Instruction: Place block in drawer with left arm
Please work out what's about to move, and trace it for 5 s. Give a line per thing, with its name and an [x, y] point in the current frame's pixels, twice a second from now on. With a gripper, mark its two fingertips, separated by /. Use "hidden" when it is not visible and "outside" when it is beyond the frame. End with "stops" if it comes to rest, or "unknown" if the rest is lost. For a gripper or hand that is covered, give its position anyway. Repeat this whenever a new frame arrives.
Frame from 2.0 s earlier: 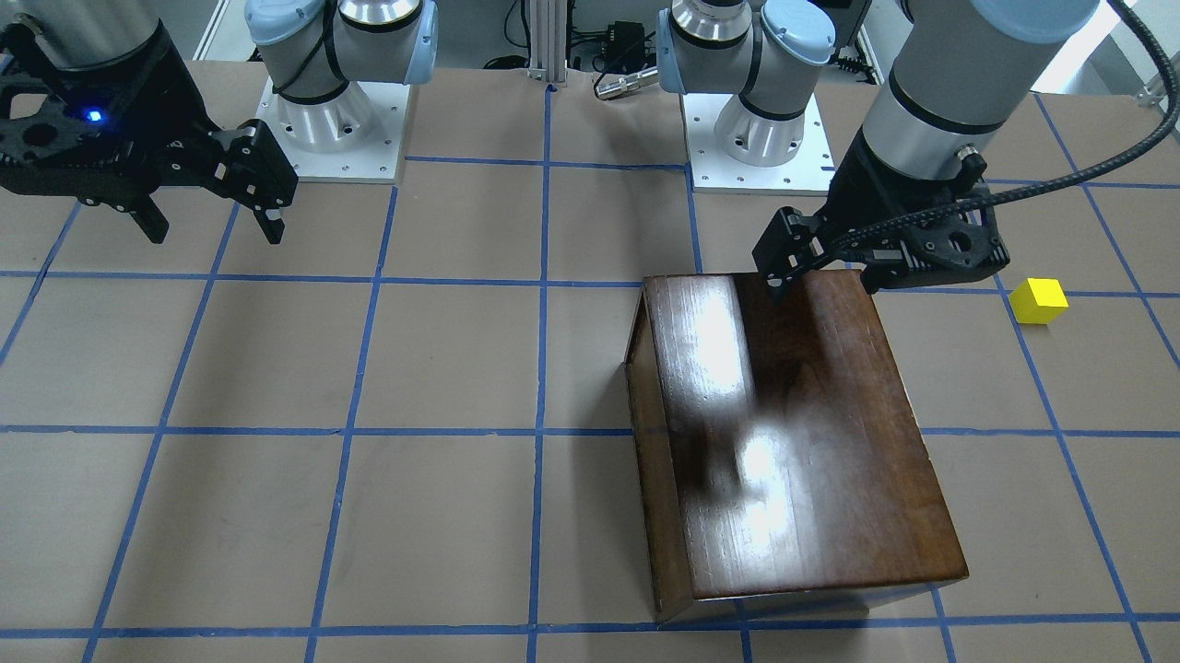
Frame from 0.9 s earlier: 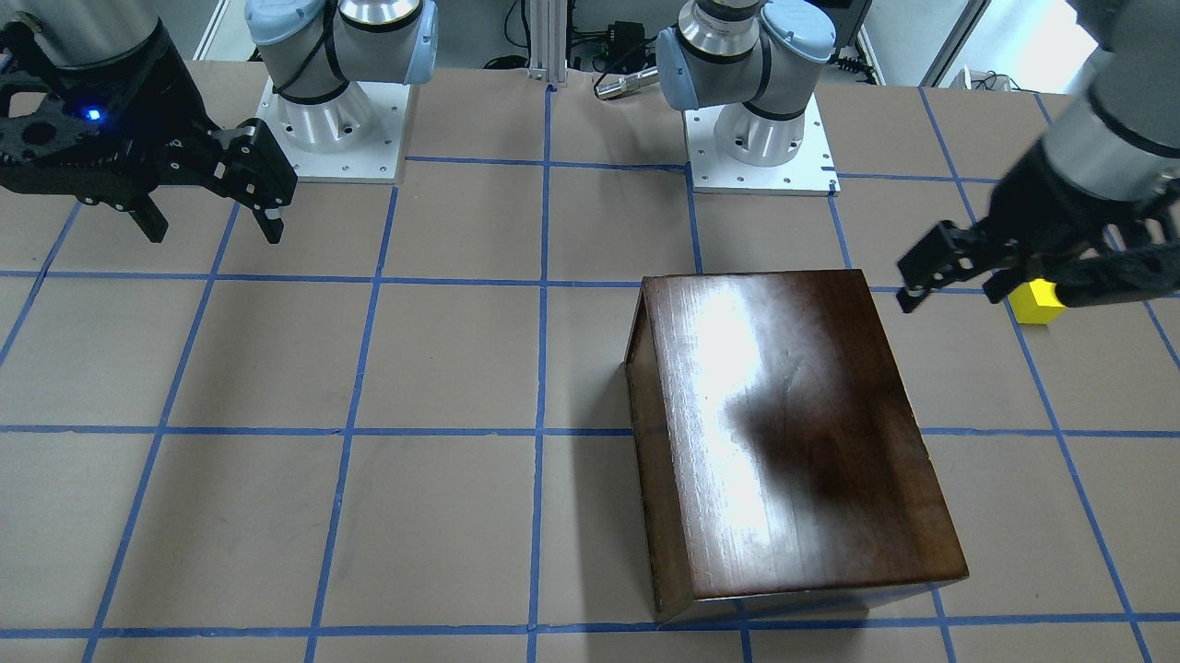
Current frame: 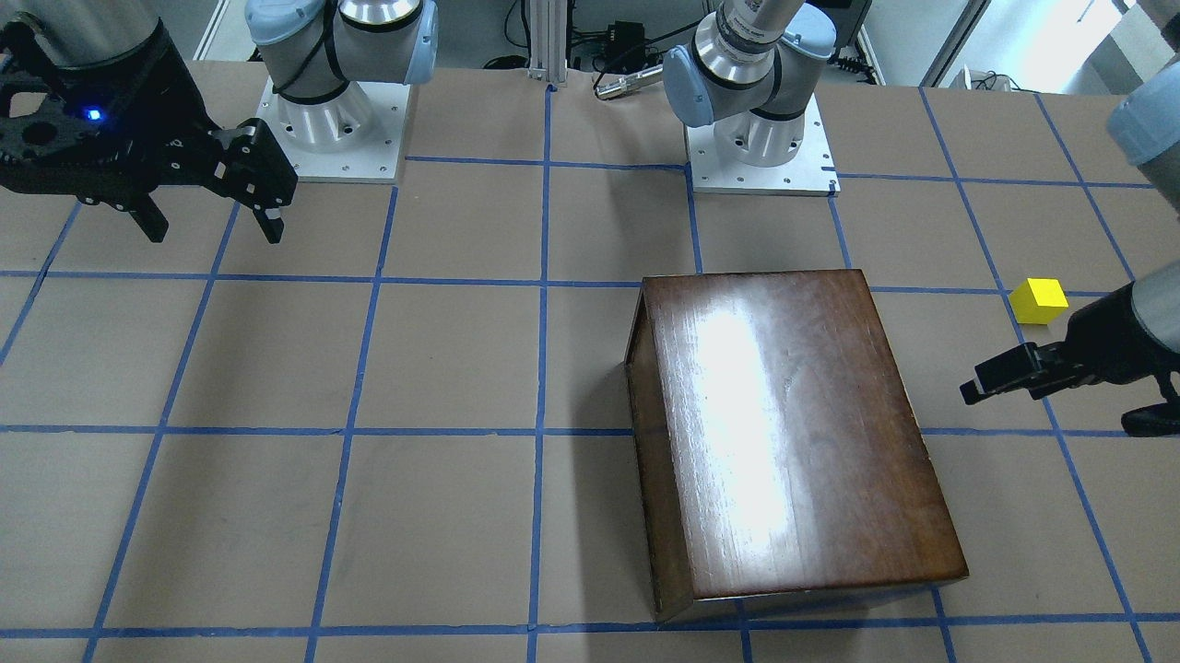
light wooden drawer with dark front: hidden hidden hidden hidden hidden hidden hidden [836, 424] [858, 424] [879, 423] [898, 422]
robot's left gripper: [1028, 387]/[966, 392] [983, 409]/[927, 408] [966, 416]/[911, 413] [951, 420]/[898, 412] [942, 422]/[890, 415] [940, 423]/[890, 417] [943, 423]/[893, 418] [962, 420]/[910, 416] [991, 416]/[940, 415] [1015, 410]/[966, 411] [1031, 405]/[983, 407]

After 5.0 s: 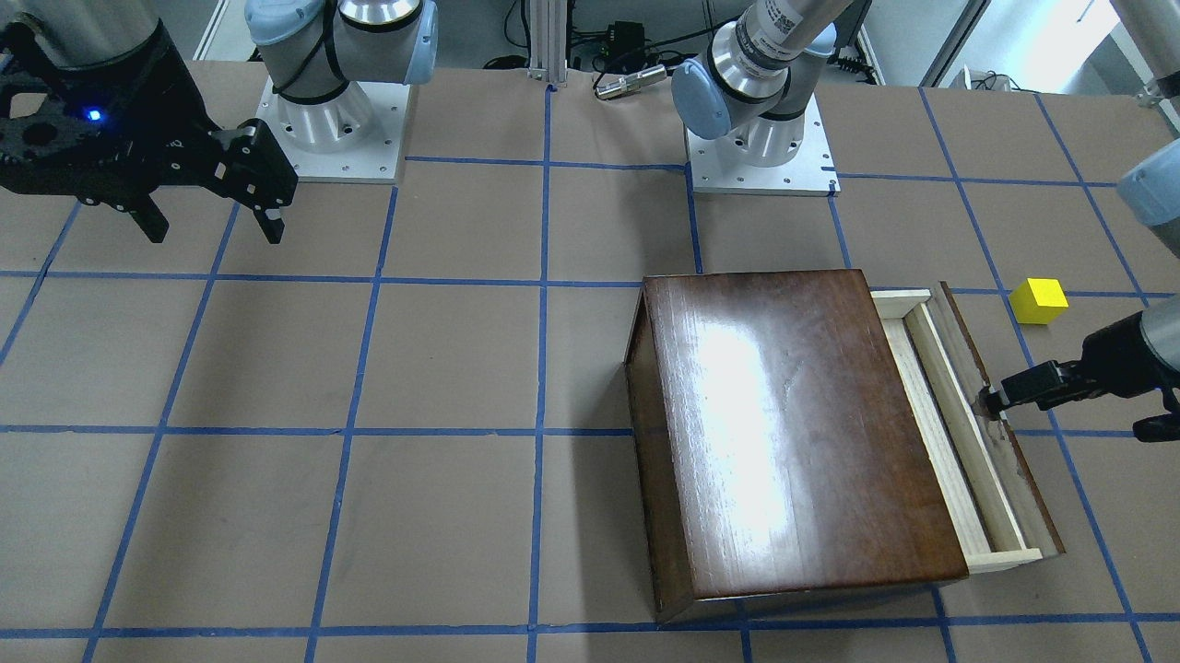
robot's left gripper: [1031, 405]/[983, 407] [1049, 398]/[999, 402] [1089, 378]/[1035, 379] [1139, 331]/[1079, 312] [1115, 307]/[1059, 271] [1086, 308]/[1040, 264] [1064, 316]/[1033, 268] [1058, 318]/[1031, 269] [1051, 324]/[1026, 276] [1045, 328]/[1022, 282] [1039, 324]/[1026, 296]

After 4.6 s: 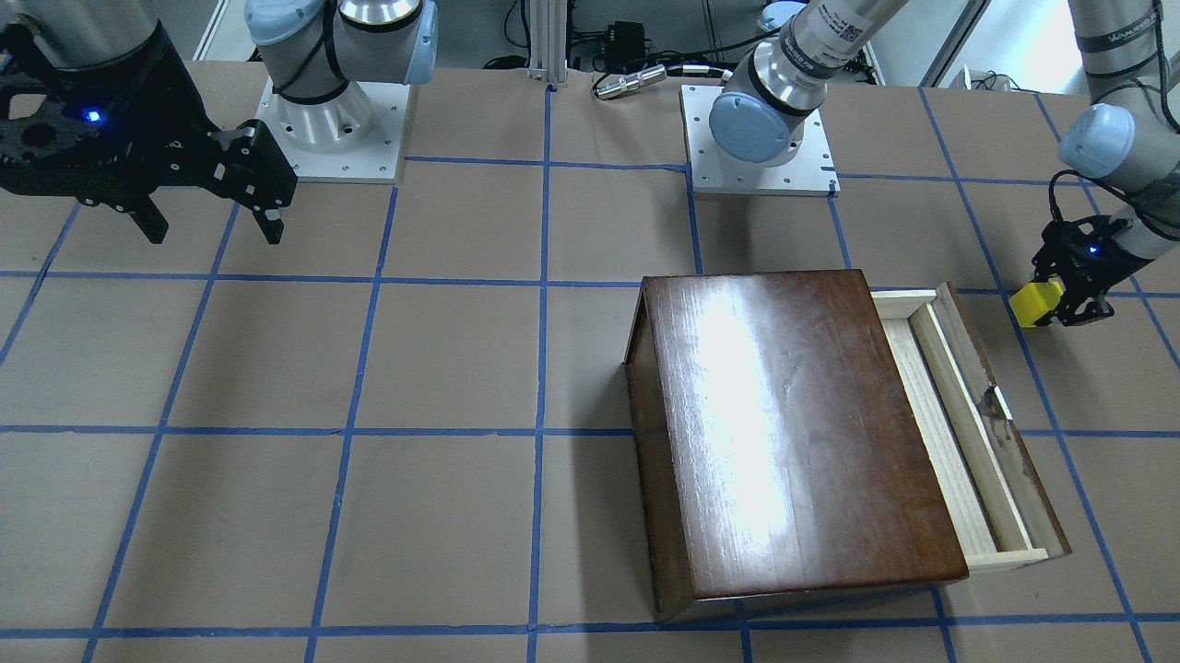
yellow block: [1036, 302] [1063, 299] [1089, 296] [1061, 326] [1012, 369] [981, 389] [962, 398] [952, 407] [942, 416] stops
robot's left gripper: [1044, 329]/[1023, 284] [1041, 323]/[1028, 296] [1085, 317]/[1068, 289] [1113, 336]/[1089, 300] [1040, 392]/[1013, 349] [970, 425]/[948, 381] [960, 426]/[944, 382] [952, 432]/[937, 390] [943, 441]/[928, 400] [945, 449]/[924, 398] [976, 430]/[938, 358]

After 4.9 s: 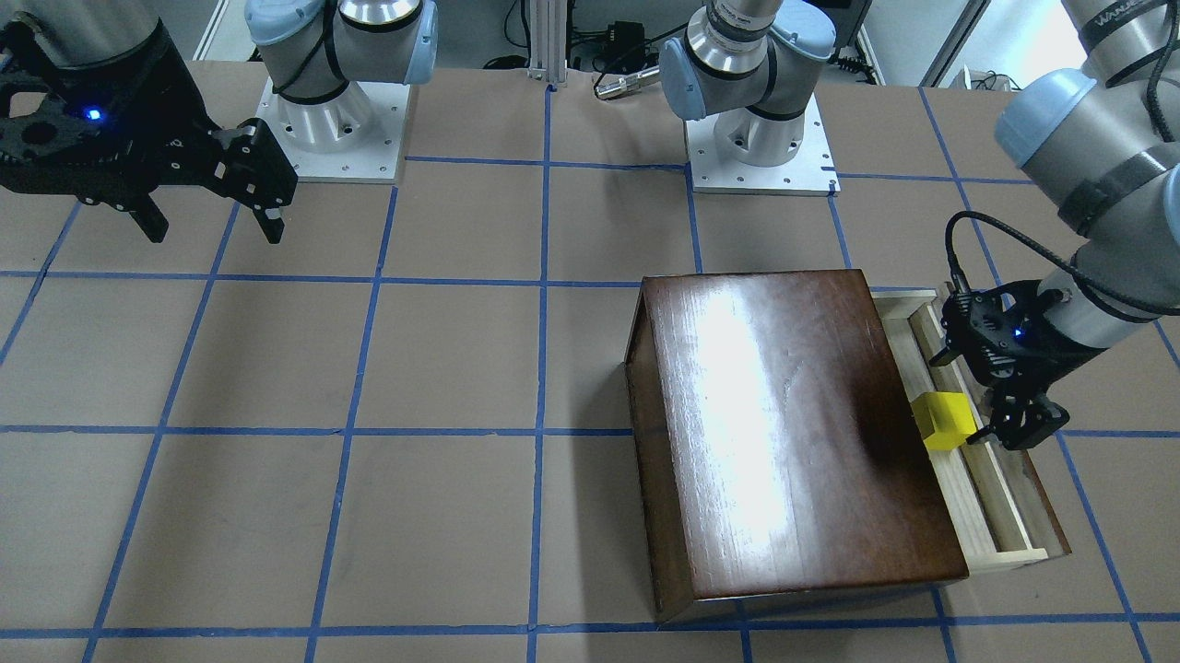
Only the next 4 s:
robot's left gripper: [965, 441]/[932, 370] [1013, 397]/[954, 326] [1019, 364]/[931, 310] [978, 352]/[885, 320] [921, 317]/[826, 312] [864, 282]/[772, 287] [854, 246]/[762, 248] [855, 241]/[761, 232] [859, 239]/[765, 232]

